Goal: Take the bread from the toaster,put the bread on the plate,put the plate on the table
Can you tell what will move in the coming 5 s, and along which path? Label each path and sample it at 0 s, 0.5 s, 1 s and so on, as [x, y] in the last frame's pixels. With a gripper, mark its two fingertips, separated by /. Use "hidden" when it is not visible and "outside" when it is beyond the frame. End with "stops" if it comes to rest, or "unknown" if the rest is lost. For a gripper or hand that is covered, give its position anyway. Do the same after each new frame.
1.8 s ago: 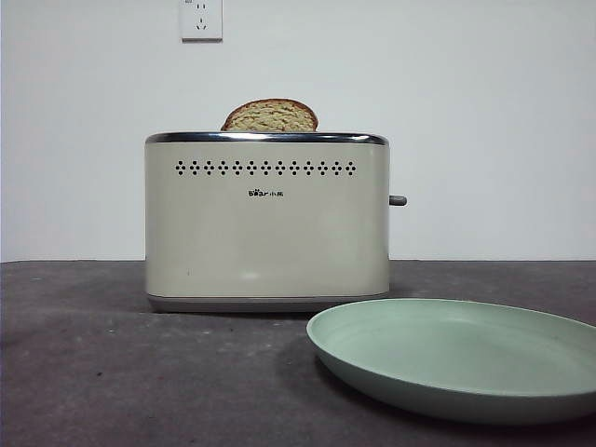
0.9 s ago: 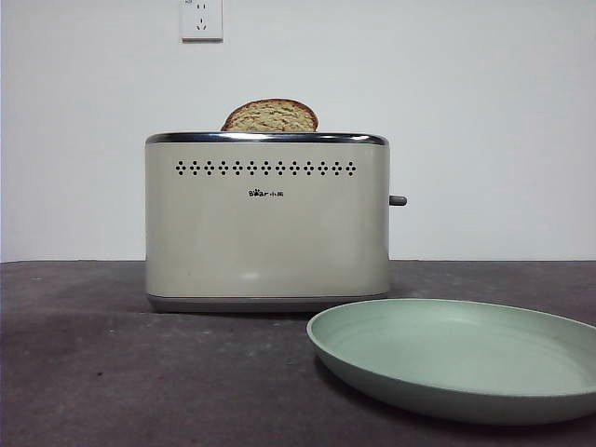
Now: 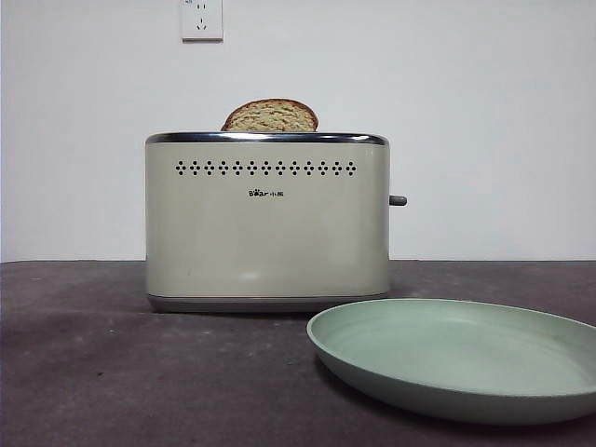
slice of bread: [270, 156] [270, 156] [270, 156] [270, 156] [270, 156] [271, 156] [273, 148] [262, 38] hidden hidden [59, 9]
left gripper: outside outside [149, 8]/[182, 0] [194, 47]/[230, 20] [238, 103]/[273, 80] [268, 121]/[282, 116] [269, 116]/[276, 116] outside outside outside outside

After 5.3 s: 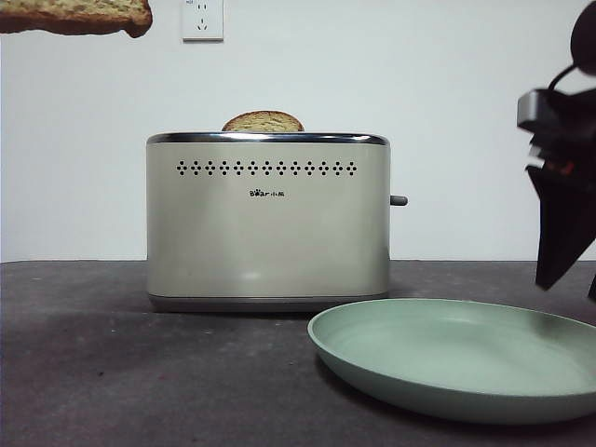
slice of bread: [47, 4] [49, 3] [60, 0] [70, 0] hidden [263, 97] [306, 180] [292, 211] [285, 288] [281, 347] [280, 366]
light green plate: [471, 359] [471, 359] [469, 358] [447, 332] [375, 242] [312, 221] [300, 224] [296, 247] [288, 301] [286, 354] [286, 374]
left gripper: outside outside outside outside outside outside [262, 123]/[300, 88] [244, 119]/[307, 60] outside outside outside
right gripper: [541, 288]/[592, 300] [553, 335]/[584, 339] [554, 348]/[565, 353] [531, 302]/[542, 307] [468, 207]/[479, 212] [425, 184]/[436, 190] [418, 182]/[429, 188] [411, 206]/[422, 212] [400, 250]/[411, 256] [394, 312]/[409, 319] [403, 234]/[424, 250]

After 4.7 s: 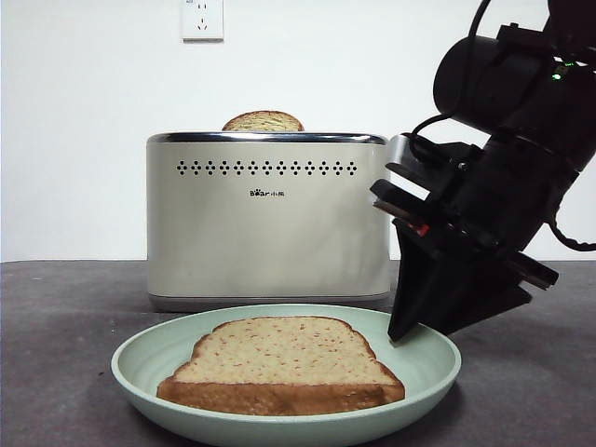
right gripper: [393, 339]/[410, 347] [409, 167]/[434, 188] [424, 3]/[456, 35] outside outside outside outside outside outside outside outside

